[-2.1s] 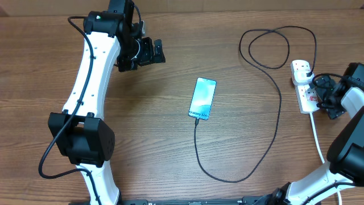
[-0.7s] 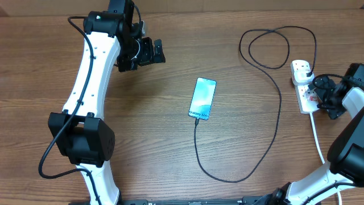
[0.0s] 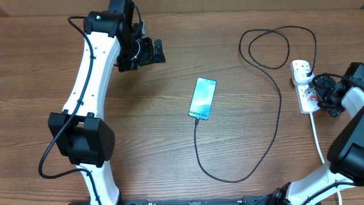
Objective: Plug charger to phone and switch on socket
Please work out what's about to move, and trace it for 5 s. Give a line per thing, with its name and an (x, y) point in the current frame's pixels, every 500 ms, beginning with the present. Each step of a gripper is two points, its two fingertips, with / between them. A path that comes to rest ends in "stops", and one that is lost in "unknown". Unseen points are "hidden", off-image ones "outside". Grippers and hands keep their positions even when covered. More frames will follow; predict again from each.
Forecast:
robot's right gripper: (313, 84)/(328, 105) (312, 85)/(328, 106) (313, 84)/(329, 105) (313, 85)/(330, 105) (314, 84)/(331, 103) (313, 84)/(331, 104) (313, 85)/(330, 104) (312, 85)/(330, 104) (311, 86)/(329, 105) (309, 90)/(330, 109) (303, 78)/(328, 93)

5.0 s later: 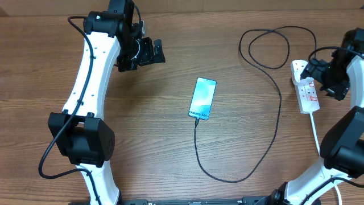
robot's left gripper: (137, 68)/(163, 61) (137, 68)/(163, 61) (137, 68)/(163, 61) (137, 68)/(163, 61) (137, 68)/(163, 61) (130, 59)/(159, 53) (133, 57)/(160, 54) (129, 99)/(154, 98) (117, 122)/(141, 120) (107, 129)/(133, 125) (98, 121)/(128, 120)

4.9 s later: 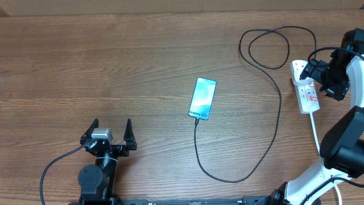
robot's right gripper: (302, 79)/(327, 93) (302, 79)/(327, 93) (302, 79)/(327, 93) (302, 79)/(327, 93) (316, 68)/(343, 85) (318, 60)/(340, 72) (283, 76)/(311, 86) (262, 103)/(288, 110) (251, 116)/(276, 120) (250, 124)/(274, 127) (250, 126)/(274, 126)

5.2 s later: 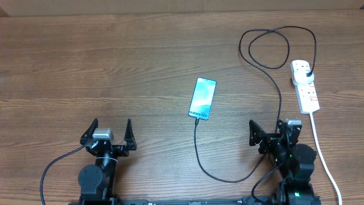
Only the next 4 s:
robot's right gripper: (252, 122)/(277, 121) (254, 118)/(281, 113) stops

